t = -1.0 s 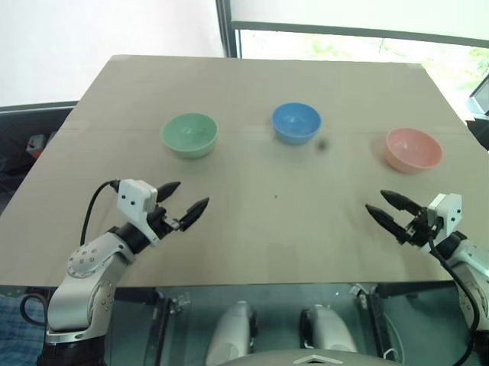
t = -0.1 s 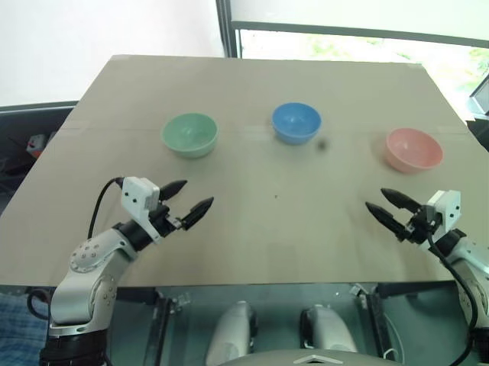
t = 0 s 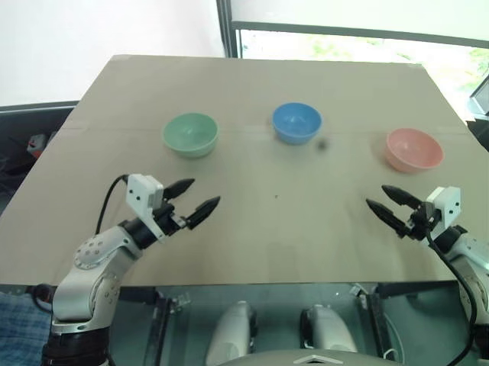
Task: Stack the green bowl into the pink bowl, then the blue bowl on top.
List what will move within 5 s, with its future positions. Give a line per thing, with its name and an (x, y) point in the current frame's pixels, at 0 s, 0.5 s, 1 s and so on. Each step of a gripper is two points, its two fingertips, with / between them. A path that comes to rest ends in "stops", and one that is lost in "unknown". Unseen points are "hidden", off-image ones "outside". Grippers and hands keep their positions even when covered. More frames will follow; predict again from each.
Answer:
pink bowl: (413, 150) (413, 150) (413, 150) (413, 150) (410, 149) (372, 154) (302, 174) (293, 183) (279, 186) (283, 188) (283, 188)
left gripper: (195, 179)/(221, 196) (219, 175)/(241, 198) (243, 172)/(262, 201) (259, 168)/(276, 201) (248, 160)/(268, 191) (242, 163)/(261, 192) (227, 165)/(246, 194) (217, 154)/(240, 181) (206, 140)/(230, 165) (191, 137)/(213, 162) (186, 136)/(206, 160)
right gripper: (381, 185)/(366, 199) (389, 175)/(375, 189) (397, 166)/(385, 179) (401, 159)/(391, 172) (395, 163)/(391, 171) (364, 170)/(360, 178) (305, 186)/(296, 198) (326, 161)/(311, 183) (355, 141)/(334, 170) (385, 137)/(361, 170) (388, 149)/(366, 187)

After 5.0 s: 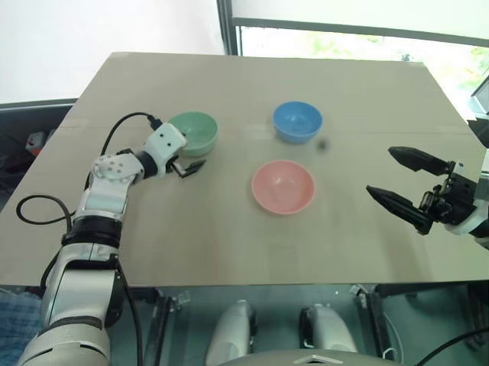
pink bowl: (283, 188) (283, 188) (282, 187) (281, 187) (279, 186) (278, 186) (278, 186) (277, 186) (271, 186) stops
green bowl: (189, 135) (198, 135) (210, 138) (236, 157) (261, 176) (279, 187) (279, 187) (277, 187) (271, 188) stops
blue bowl: (296, 123) (296, 123) (296, 123) (296, 123) (296, 123) (296, 123) (295, 122) (290, 121) (286, 119) (296, 115) (287, 99)
left gripper: (186, 136)/(206, 160) (200, 141)/(215, 158) (216, 144)/(226, 159) (246, 144)/(250, 168) (276, 144)/(273, 176) (270, 137)/(274, 170) (212, 145)/(230, 167) (172, 155)/(196, 173) (177, 163)/(200, 180) (180, 162)/(204, 180) (192, 162)/(213, 181)
right gripper: (388, 149)/(366, 187) (389, 147)/(367, 185) (390, 146)/(368, 184) (389, 148)/(366, 185) (388, 149)/(364, 186) (375, 137)/(350, 169) (331, 117)/(309, 142) (296, 129)/(283, 150) (282, 136)/(278, 153) (282, 133)/(279, 140) (283, 119)/(279, 127)

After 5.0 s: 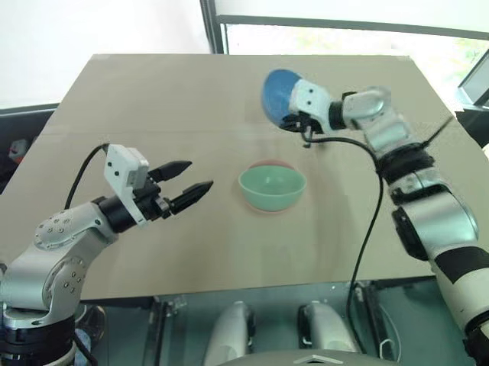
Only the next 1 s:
blue bowl: (287, 99) (281, 167) (280, 176)
left gripper: (192, 162)/(213, 181) (226, 148)/(238, 171) (241, 150)/(249, 175)
right gripper: (283, 119)/(279, 127) (287, 189)/(285, 198) (284, 175)/(283, 201)

